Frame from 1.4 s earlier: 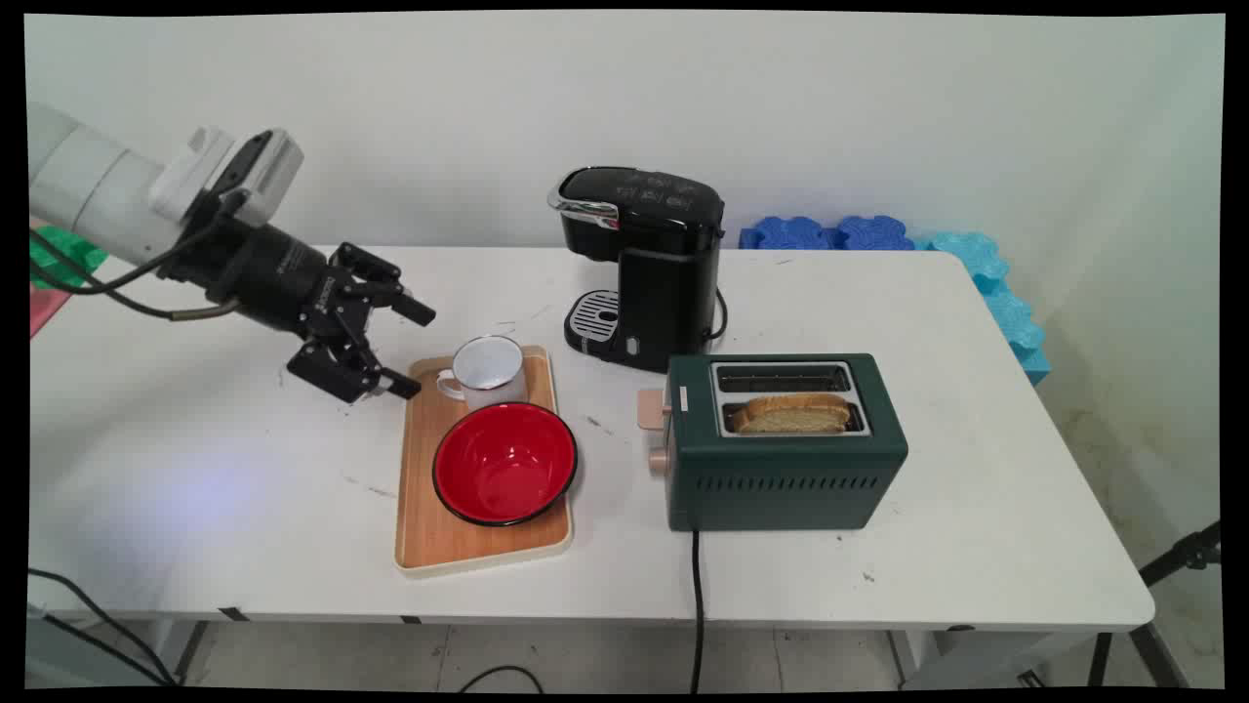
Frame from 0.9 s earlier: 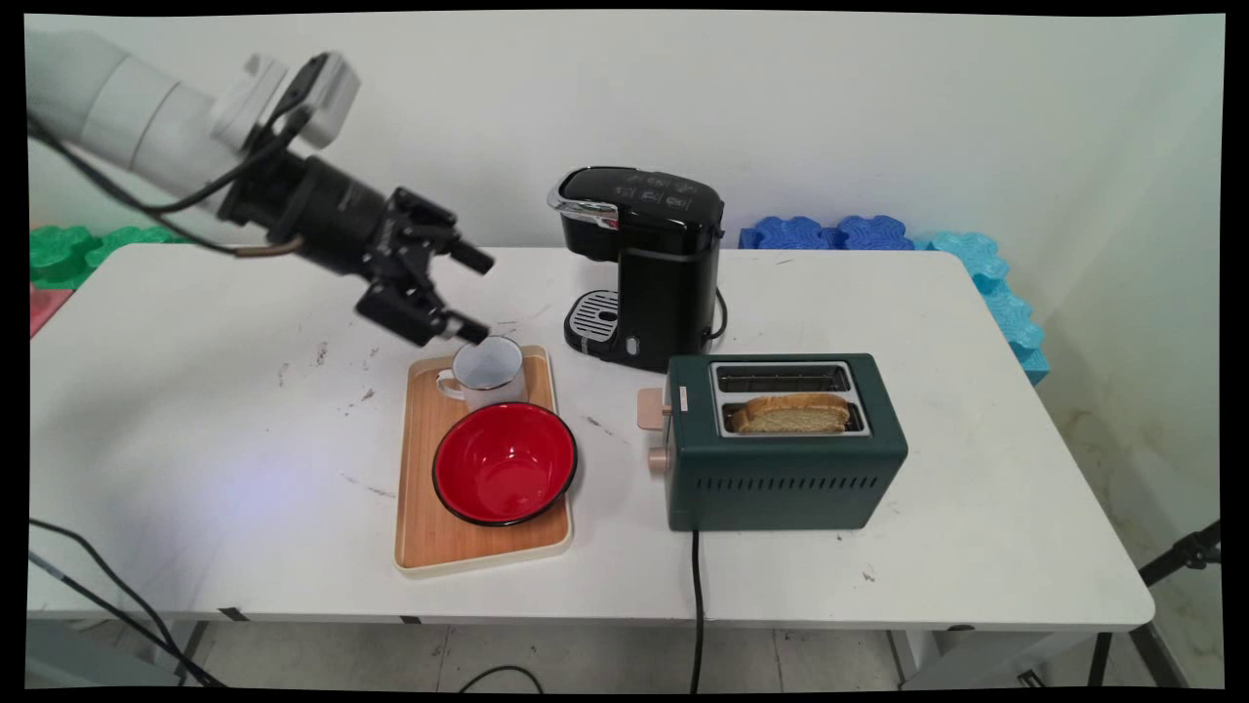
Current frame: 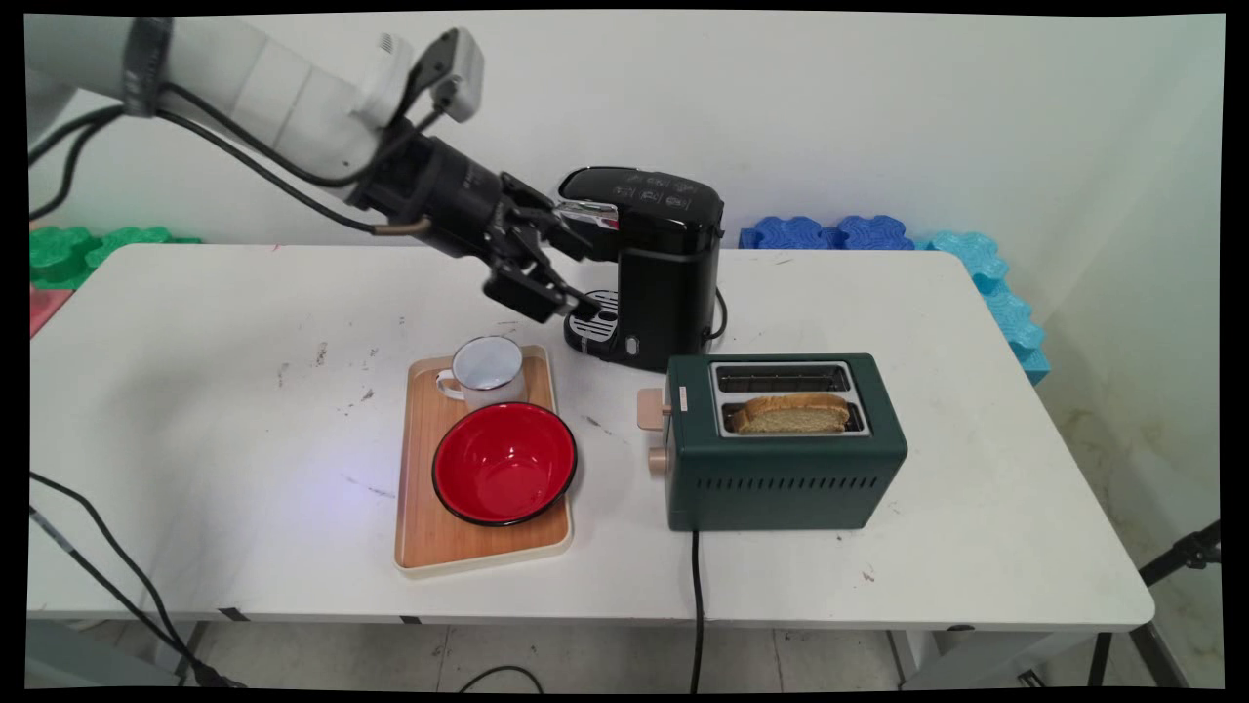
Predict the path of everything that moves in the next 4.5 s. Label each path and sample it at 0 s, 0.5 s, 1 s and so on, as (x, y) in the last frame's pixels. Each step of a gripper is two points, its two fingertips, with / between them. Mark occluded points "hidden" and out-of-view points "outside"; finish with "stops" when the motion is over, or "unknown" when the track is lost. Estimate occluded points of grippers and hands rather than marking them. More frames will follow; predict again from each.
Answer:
beige toaster lever: (652, 408) (652, 408) (652, 408) (652, 408) (652, 408) (652, 409) (652, 415) (652, 420) (652, 428) (652, 435)
black robot gripper: (587, 250)/(593, 311) (609, 291)/(618, 318) (625, 327)/(633, 338) (636, 354)/(639, 365) (645, 375)/(642, 387) (649, 390)/(645, 400) (652, 399)/(648, 409) (654, 407)/(650, 416) (654, 413)/(650, 424) (654, 420)/(650, 432)

